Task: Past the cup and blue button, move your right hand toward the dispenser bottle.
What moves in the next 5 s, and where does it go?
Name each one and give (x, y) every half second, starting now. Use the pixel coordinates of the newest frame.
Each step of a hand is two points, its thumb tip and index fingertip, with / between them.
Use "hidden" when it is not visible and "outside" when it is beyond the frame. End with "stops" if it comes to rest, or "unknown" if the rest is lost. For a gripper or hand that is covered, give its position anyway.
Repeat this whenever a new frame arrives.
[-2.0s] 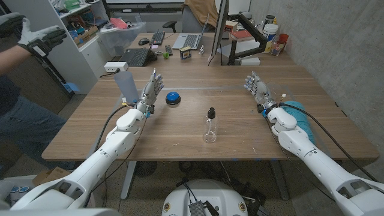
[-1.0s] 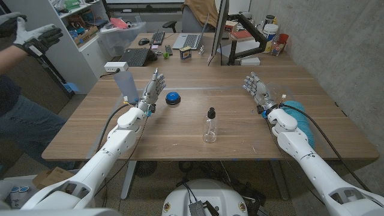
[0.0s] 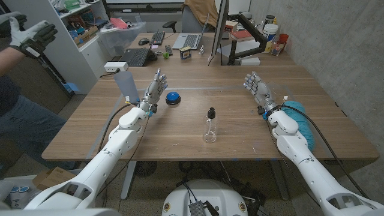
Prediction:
right robot hand: (253, 71)/(248, 75) (256, 71)/(249, 73) (258, 70)/(250, 71) (259, 68)/(251, 69) (260, 67)/(251, 67) (260, 65)/(251, 66) (259, 63)/(251, 64) (258, 62)/(249, 62) (257, 60)/(248, 61) (255, 59)/(246, 59) (253, 58)/(244, 58)
gloved human hand on the right: (12, 17)/(47, 21) (7, 17)/(42, 19) (3, 17)/(37, 16) (1, 15)/(30, 13) (1, 13)/(24, 9) (1, 12)/(18, 6) outside outside outside outside outside

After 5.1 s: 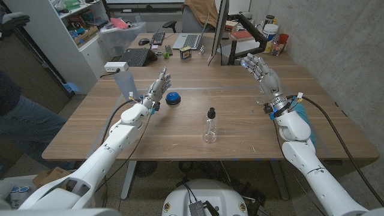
right robot hand: (253, 58)/(244, 58) (251, 56)/(243, 56) (250, 55)/(242, 53) (248, 54)/(241, 52) (247, 54)/(240, 50) (246, 53)/(238, 49) (245, 53)/(237, 49) (246, 58)/(234, 50) (246, 63)/(231, 51) (241, 71)/(226, 52) (233, 76)/(219, 56)

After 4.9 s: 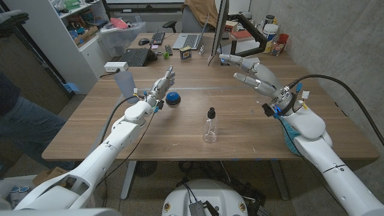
right robot hand: (234, 75)/(220, 56) (226, 80)/(212, 60) (217, 84)/(205, 65) (211, 88)/(200, 68) (207, 91)/(197, 71) (204, 95)/(194, 75) (199, 100)/(190, 80) (196, 104)/(189, 84) (195, 105)/(189, 86) (195, 108)/(189, 89) (194, 111)/(188, 92)

